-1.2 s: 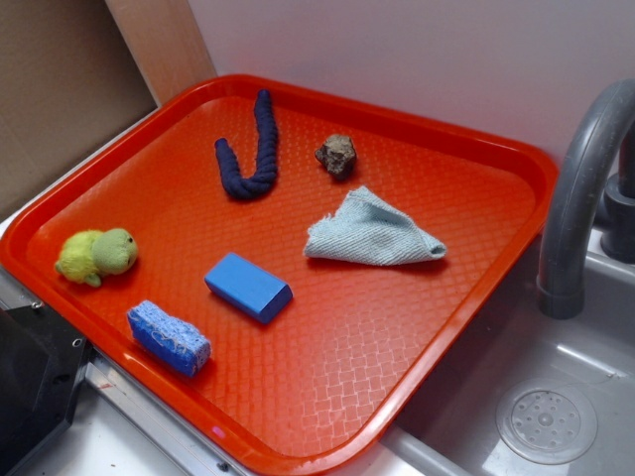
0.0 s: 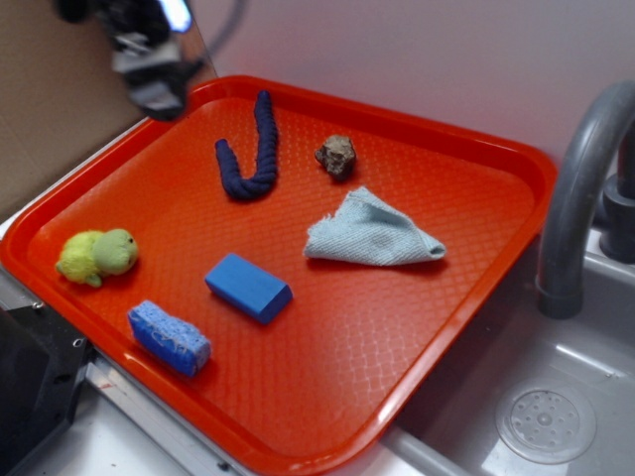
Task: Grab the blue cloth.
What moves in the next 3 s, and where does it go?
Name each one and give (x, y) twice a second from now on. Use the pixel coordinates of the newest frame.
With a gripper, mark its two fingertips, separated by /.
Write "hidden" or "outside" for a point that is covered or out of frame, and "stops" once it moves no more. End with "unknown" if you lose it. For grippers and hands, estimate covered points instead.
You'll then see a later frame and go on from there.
light blue cloth: (371, 232) (371, 232) (371, 232) (371, 232) (372, 232) (338, 188) (255, 98)
robot's right gripper: (186, 29)/(186, 91) (329, 80)/(318, 146) (379, 171)/(360, 224) (390, 210)/(371, 248) (379, 219)/(372, 241) (351, 197)/(354, 213) (237, 73)/(252, 84)

